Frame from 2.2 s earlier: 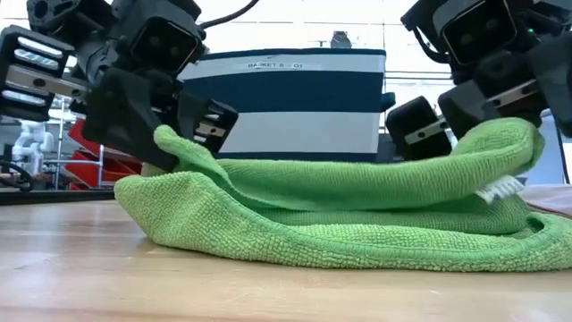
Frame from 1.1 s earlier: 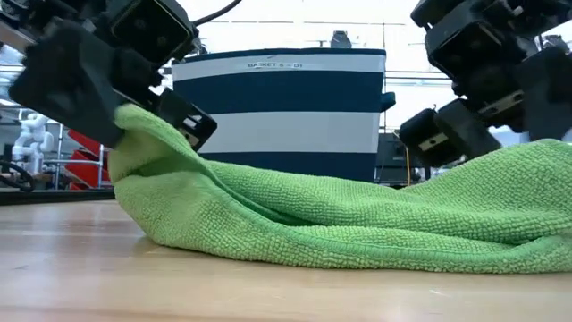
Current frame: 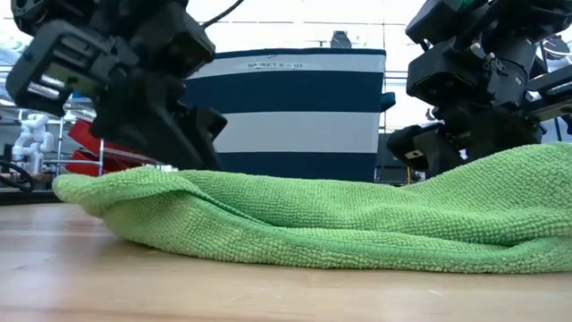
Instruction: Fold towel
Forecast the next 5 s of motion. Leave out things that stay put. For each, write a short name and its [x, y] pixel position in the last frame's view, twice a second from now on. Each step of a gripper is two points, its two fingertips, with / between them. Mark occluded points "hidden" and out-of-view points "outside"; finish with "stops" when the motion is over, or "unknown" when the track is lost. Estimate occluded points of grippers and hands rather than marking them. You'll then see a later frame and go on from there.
robot's left gripper: [217, 174]/[192, 169] [219, 184]/[197, 183] [227, 155]/[217, 155] [194, 172]/[189, 160] [188, 204]/[190, 190] [210, 183]/[210, 182] [193, 191]/[193, 191] [164, 177]/[164, 177] [158, 181]/[153, 170] [200, 164]/[195, 156] [205, 210]/[200, 204]
robot's right gripper: [459, 206]/[436, 207] [467, 227]/[448, 228] [461, 232]/[456, 232] [465, 233]/[456, 232] [464, 233]/[454, 232] [464, 233]/[455, 233] [468, 237]/[459, 236] [476, 242]/[467, 242] [471, 210]/[453, 211] [476, 195]/[452, 198] [485, 227]/[461, 228]

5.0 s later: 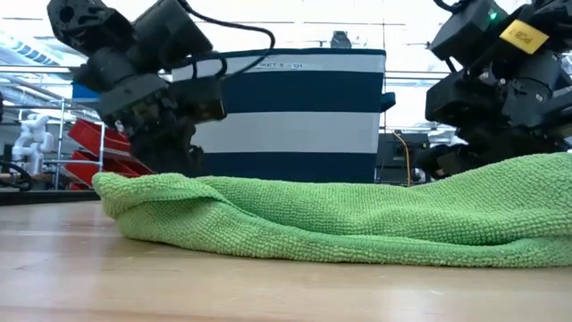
green towel: [352, 217] [347, 217] [347, 211] [347, 101] [321, 131] [328, 127] [352, 111] [375, 68] [374, 65] [287, 118] [257, 124]
yellow towel: hidden hidden [543, 182] [544, 148] [552, 168] [539, 158] [518, 115] [526, 68] [531, 95] [516, 178] [513, 189]
robot's left gripper: [206, 209]/[200, 202] [190, 210]/[188, 209] [214, 153]/[214, 153] outside outside [235, 10]/[235, 10] [258, 19]/[258, 19] [262, 8]/[262, 8] outside outside outside
robot's right gripper: [485, 225]/[460, 226] [471, 233]/[469, 233] [462, 177]/[462, 178] [503, 37]/[503, 37] [486, 119]/[486, 119] [470, 118]/[470, 118] [450, 59]/[449, 59] outside outside [511, 38]/[480, 54] [479, 32]/[446, 52]

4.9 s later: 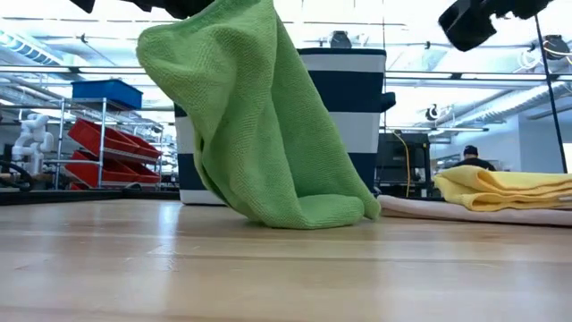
green towel: [257, 123] [254, 125] [254, 125] [252, 123] [331, 77] [353, 85] [338, 129] [344, 154] [326, 204] [313, 231] [313, 231]
robot's left gripper: outside outside outside outside outside outside [224, 8]/[224, 8] [192, 69]/[192, 69] [105, 189]/[93, 187] [93, 145]/[24, 121] [169, 155]/[135, 143]
robot's right gripper: [485, 11]/[450, 35] [427, 132]/[402, 137] [381, 221]/[366, 208] [354, 206]/[353, 204] [429, 67]/[429, 68] outside [440, 18]/[440, 18] [464, 49]/[464, 50] outside/[547, 156] [506, 158]/[463, 167] [491, 206]/[457, 210]

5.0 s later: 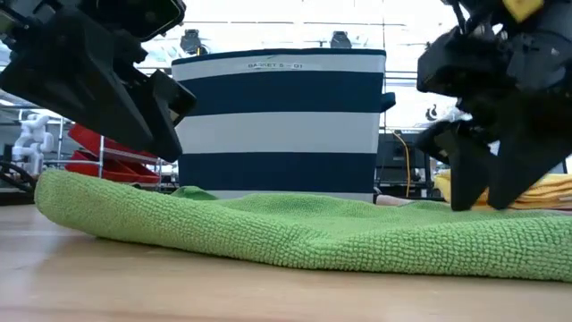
green towel: [313, 231] [313, 229] [329, 224] [331, 214] stops
robot's left gripper: [169, 155]/[135, 143] [169, 156]/[134, 144] [172, 156]/[139, 145] [172, 157]/[140, 147] [179, 164]/[153, 158] [219, 187]/[215, 189] [237, 214]/[233, 216] [237, 216]/[236, 216] [269, 186]/[266, 189] [270, 191]/[261, 194] [264, 212]/[256, 217]
robot's right gripper: [491, 206]/[457, 210] [478, 230]/[466, 229] [477, 190]/[474, 191] [425, 144]/[425, 144] [411, 151]/[411, 151] [425, 161]/[425, 161] [422, 158]/[422, 158] stops

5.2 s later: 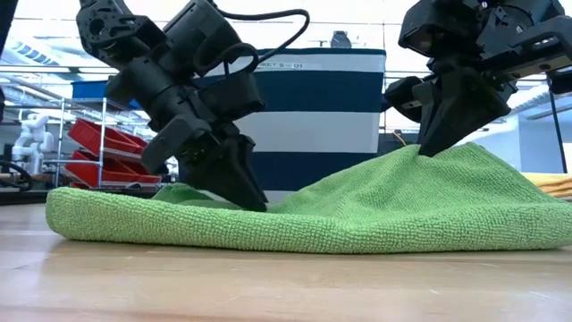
green towel: [331, 210] [331, 210] [322, 202] [290, 188] [273, 184] [272, 204] [265, 209] [264, 211] [264, 214] [268, 212] [289, 184]
robot's left gripper: [265, 210]/[260, 213] [266, 208]/[266, 209] [260, 145]/[260, 145] [239, 117]/[239, 117] [215, 108]/[215, 108] [209, 163]/[209, 163] [203, 167]/[202, 167] [201, 169]/[193, 170] [263, 147]/[253, 139] [290, 228]/[290, 230] [316, 220]/[318, 220]
robot's right gripper: [420, 157]/[420, 157] [421, 158]/[421, 158] [423, 159]/[423, 159] [400, 157]/[400, 157] [392, 154]/[392, 154] [401, 166]/[400, 166] [427, 167]/[409, 166] [502, 174]/[467, 175] [486, 240]/[456, 232] [474, 223]/[473, 223] [349, 74]/[349, 74]

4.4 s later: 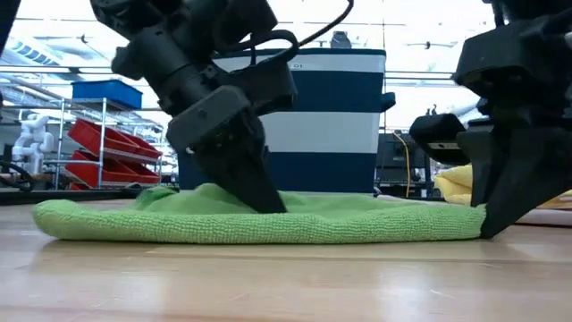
green towel: [264, 217] [285, 190] [291, 186] [288, 193] [281, 204] [261, 207] [278, 200] [296, 193] [313, 186] [344, 189] [375, 191]
robot's left gripper: [281, 224]/[280, 227] [310, 224]/[312, 225] [338, 199]/[340, 195] [307, 227]/[305, 229] [306, 228]/[304, 230] [304, 229]/[301, 232] [311, 225]/[307, 226] [324, 168]/[322, 167] [189, 199]/[172, 201] [221, 232]/[208, 240] [278, 221]/[272, 228]
robot's right gripper: [480, 234]/[478, 234] [369, 96]/[369, 96] [320, 108]/[320, 108] [376, 119]/[333, 110] [452, 198]/[412, 183] [386, 231]/[371, 213] [384, 204]/[384, 204] [397, 90]/[397, 90] [402, 94]/[402, 94] [416, 105]/[416, 105] [430, 119]/[430, 119]

